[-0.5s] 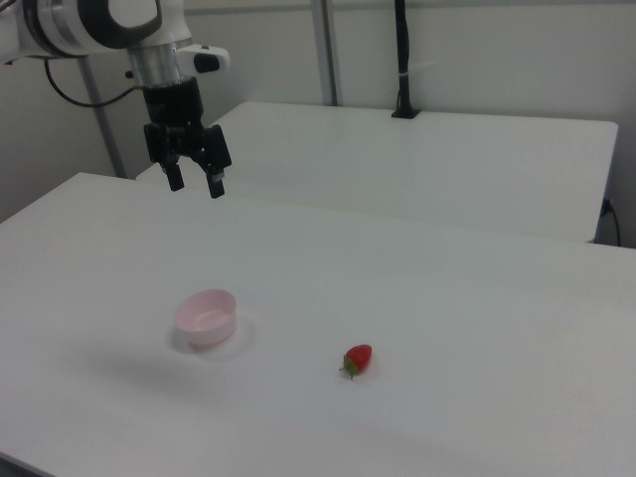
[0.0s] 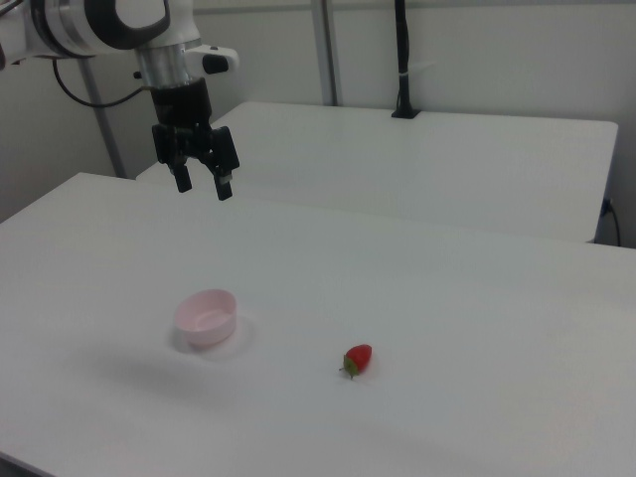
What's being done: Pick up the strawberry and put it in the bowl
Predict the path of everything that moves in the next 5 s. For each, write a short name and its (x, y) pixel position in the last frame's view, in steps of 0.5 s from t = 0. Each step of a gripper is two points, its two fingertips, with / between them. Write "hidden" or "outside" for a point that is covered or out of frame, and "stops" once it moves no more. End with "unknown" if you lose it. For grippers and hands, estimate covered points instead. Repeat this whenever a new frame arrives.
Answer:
red strawberry: (357, 360) (357, 360) (357, 360) (357, 360) (356, 361) (353, 357) (349, 353) (341, 344) (312, 318) (257, 316) (213, 317)
gripper: (226, 199)/(189, 192) (260, 212)/(220, 205) (346, 274)/(308, 259) (370, 351)/(336, 331) (371, 373)/(344, 357) (367, 366)/(348, 356) (362, 361)/(341, 351) (362, 355)/(344, 347) (339, 335)/(321, 327) (229, 291)/(210, 287) (216, 277)/(180, 270)

